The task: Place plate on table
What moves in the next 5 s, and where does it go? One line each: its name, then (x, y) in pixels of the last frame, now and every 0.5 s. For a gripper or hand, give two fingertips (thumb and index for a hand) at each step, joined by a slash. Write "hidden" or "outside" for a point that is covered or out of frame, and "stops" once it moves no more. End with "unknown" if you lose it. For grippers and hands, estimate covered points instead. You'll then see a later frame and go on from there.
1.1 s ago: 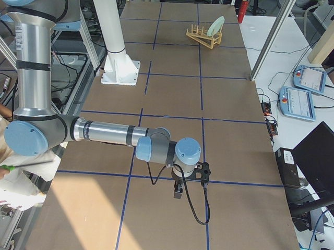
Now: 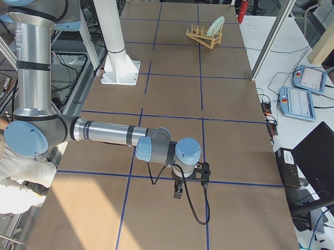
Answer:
pale green plate: (216, 27) (216, 27) (215, 26) (215, 26) (215, 26) (222, 15) (217, 20) (203, 39) (195, 45) (186, 51) (180, 56)
right gripper: outside outside outside outside (220, 16)/(222, 16) outside outside (209, 34)/(211, 36) (201, 43)/(203, 44) (193, 51)/(194, 53) (189, 52)/(191, 53)
human hand: outside (51, 151)/(47, 155) (46, 157)/(43, 161) (39, 166)/(35, 171) (32, 176)/(27, 182) (26, 181)/(21, 187) (24, 180)/(20, 187) (26, 177)/(20, 186) (25, 178)/(21, 187) (25, 179)/(22, 187) (24, 181)/(22, 188)

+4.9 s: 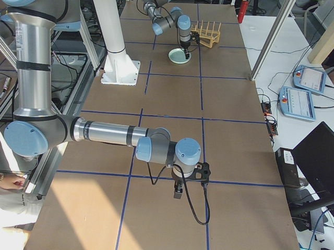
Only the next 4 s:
right gripper: (186, 58)/(188, 59) (197, 35)/(198, 37) (202, 21)/(203, 22) outside outside outside outside outside outside

